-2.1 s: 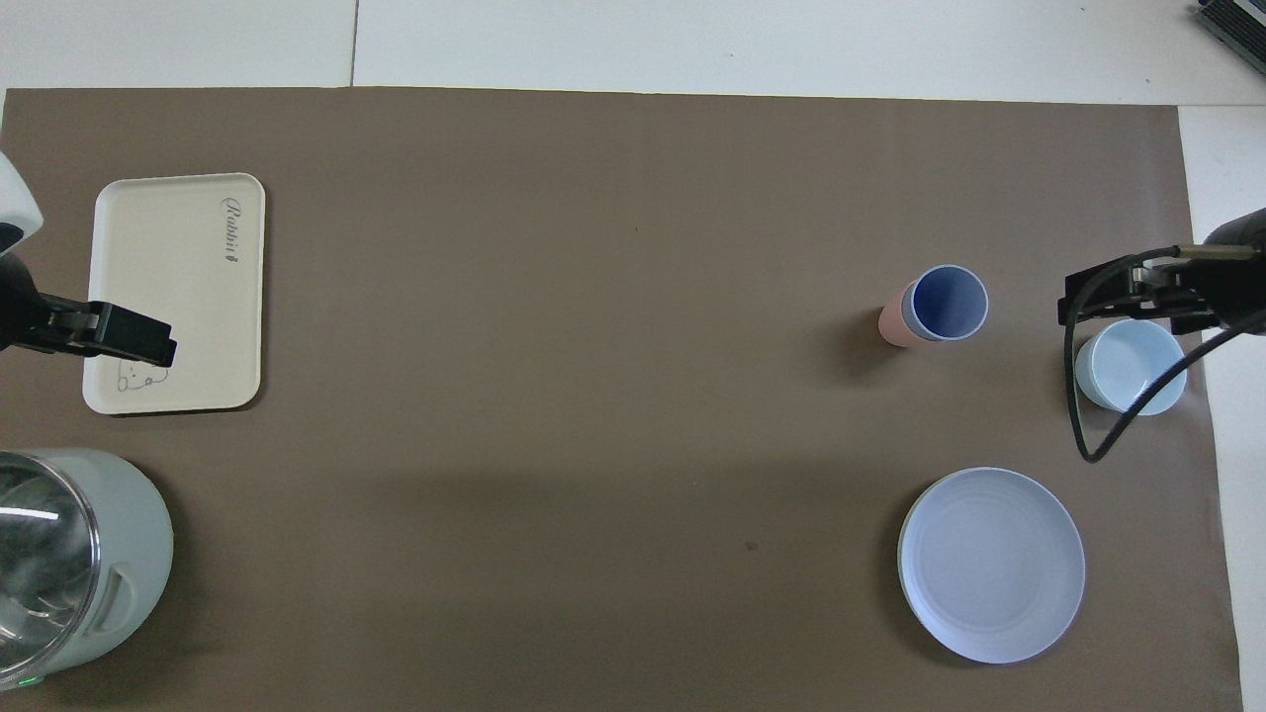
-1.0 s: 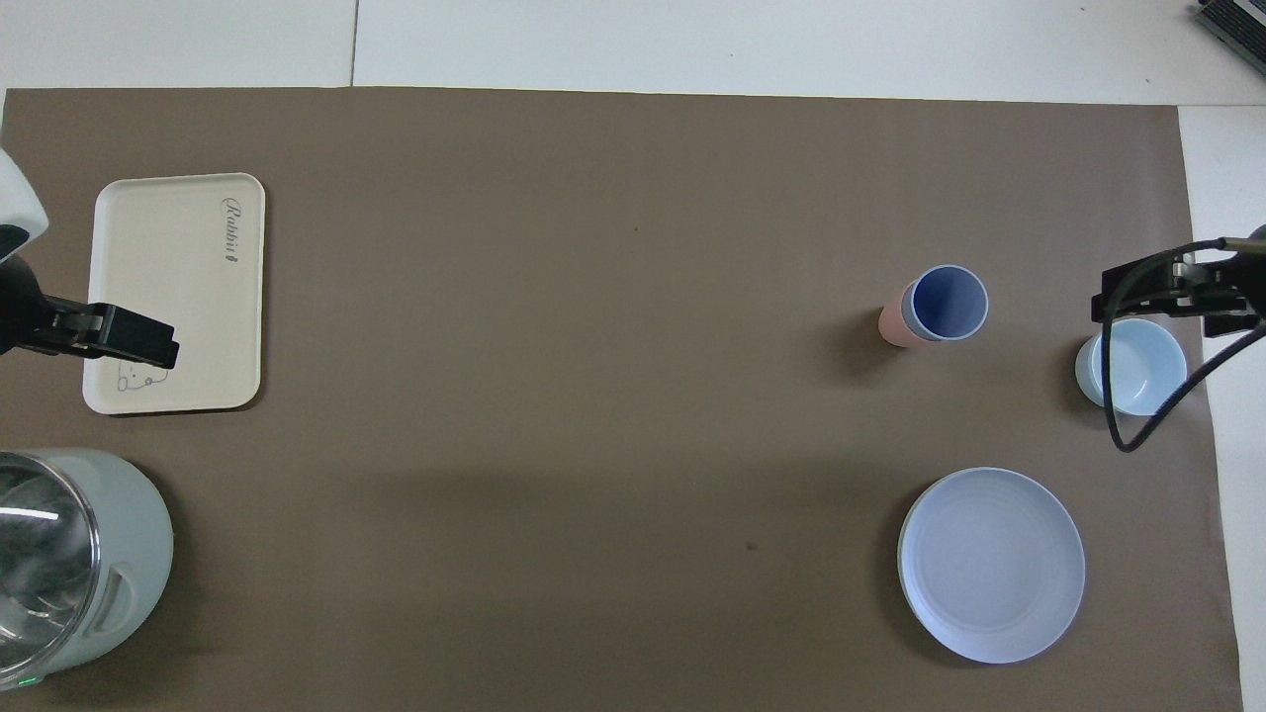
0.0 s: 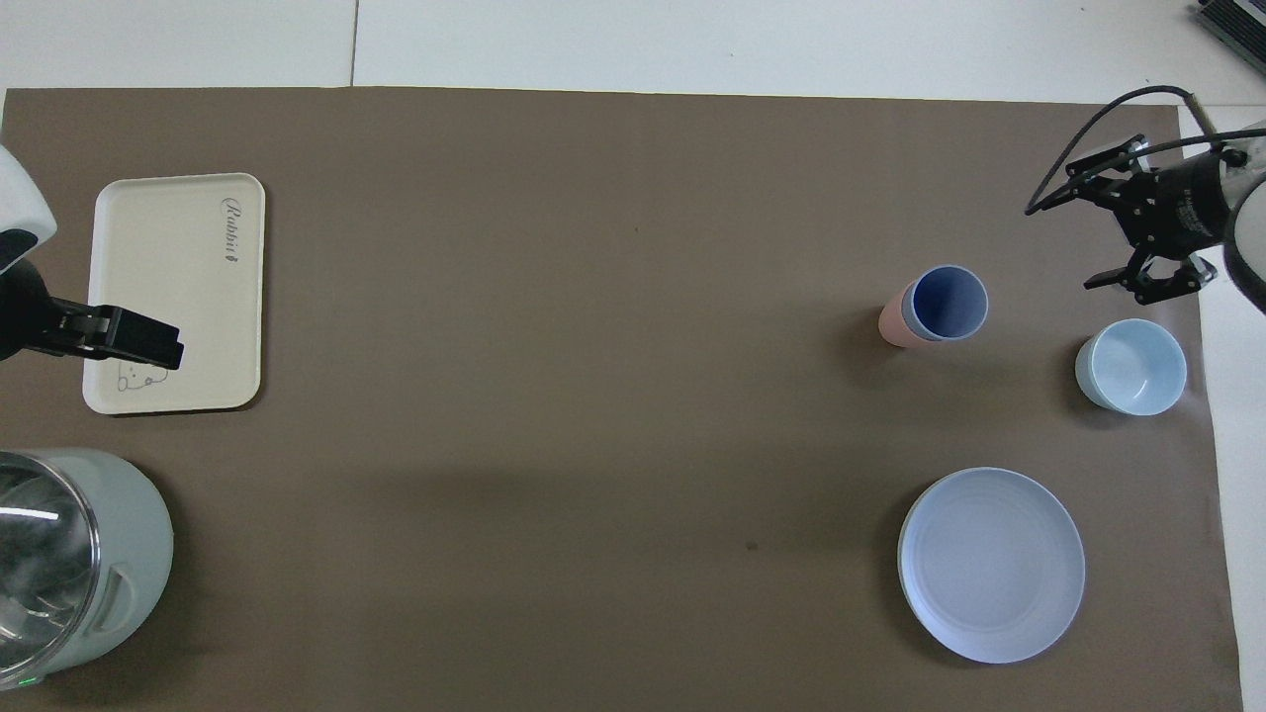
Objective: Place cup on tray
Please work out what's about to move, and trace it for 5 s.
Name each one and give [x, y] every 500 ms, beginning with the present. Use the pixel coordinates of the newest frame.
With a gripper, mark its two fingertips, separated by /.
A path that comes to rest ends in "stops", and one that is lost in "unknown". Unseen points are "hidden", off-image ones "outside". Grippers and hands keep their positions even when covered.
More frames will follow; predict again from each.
blue cup: [936, 309] [936, 309] [936, 309] [934, 311] [926, 319] [891, 320] [818, 319] [745, 319] [669, 339] [644, 353] [642, 351]
pink cup: [924, 314] [924, 314] [924, 314] [921, 317] [911, 323] [896, 324] hidden hidden hidden hidden hidden
robot's left gripper: [172, 355]/[64, 344] [173, 355]/[65, 344] [173, 355]/[65, 344] [174, 356]/[66, 345] [176, 360]/[68, 348] [187, 352]/[79, 346] [399, 316]/[297, 344] [536, 265]/[454, 323] [608, 266]/[525, 331] [586, 295]/[513, 343] [623, 337]/[553, 376]
robot's right gripper: [1086, 278]/[1046, 206] [1024, 299]/[997, 232] [968, 330]/[942, 268] [938, 346]/[917, 285] [910, 356]/[894, 305] [874, 351]/[859, 294] [773, 347]/[763, 285] [724, 371]/[712, 301] [674, 391]/[665, 324] [662, 400]/[654, 333] [662, 400]/[653, 333]

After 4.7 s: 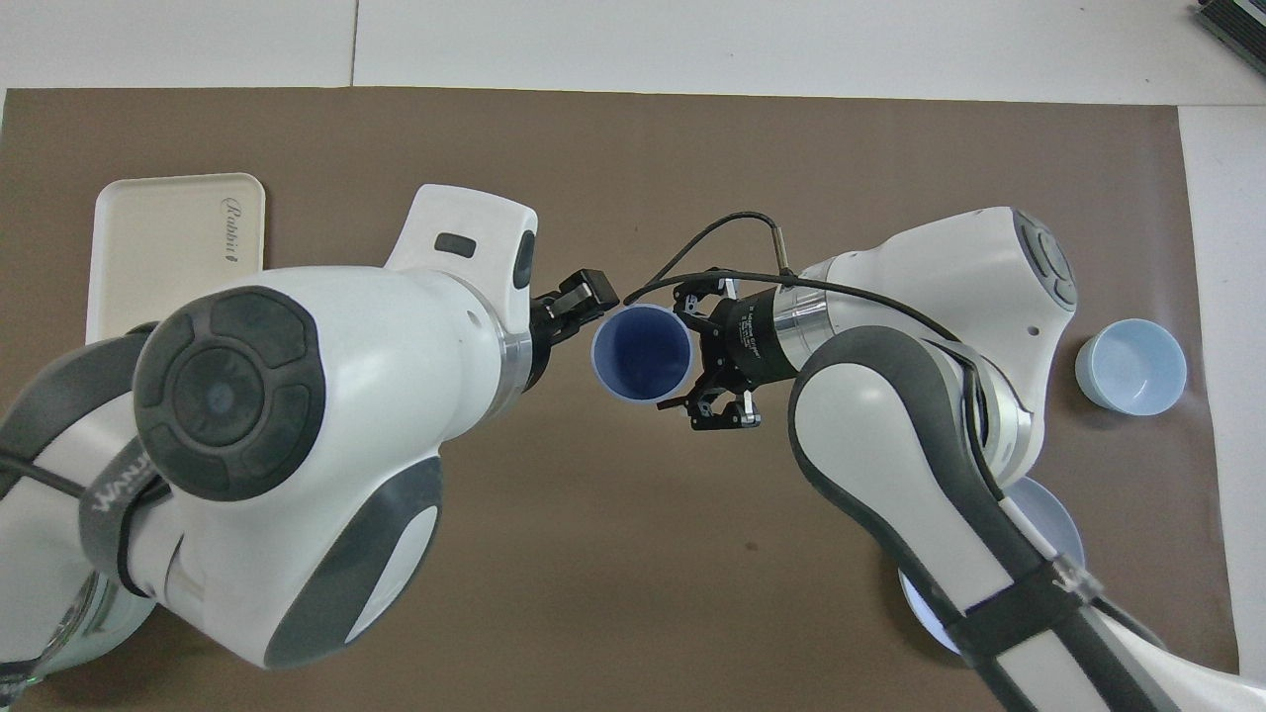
blue cup: [643, 354] [641, 349] [627, 338] [521, 289] [278, 268] [160, 278] stops
pink cup: hidden hidden [641, 356] [643, 353] [759, 329] [894, 324] [931, 337] [943, 335] [946, 326] stops
robot's left gripper: [595, 307]/[522, 352] [616, 345]/[571, 370] [599, 353]/[593, 356] [472, 305]/[466, 309] [192, 270]/[187, 272] [99, 286]/[94, 288] [134, 280]/[126, 282] [135, 268]/[61, 269] [199, 334]/[105, 321] [243, 358]/[140, 350] [171, 345]/[55, 335]
robot's right gripper: [662, 400]/[654, 333] [662, 400]/[653, 333] [663, 394]/[655, 328] [663, 394]/[655, 327] [760, 364]/[753, 299] [893, 359]/[884, 300] [941, 370]/[932, 317] [939, 362]/[934, 309] [948, 360]/[945, 295] [1026, 352]/[1006, 283] [1089, 376]/[1025, 326]

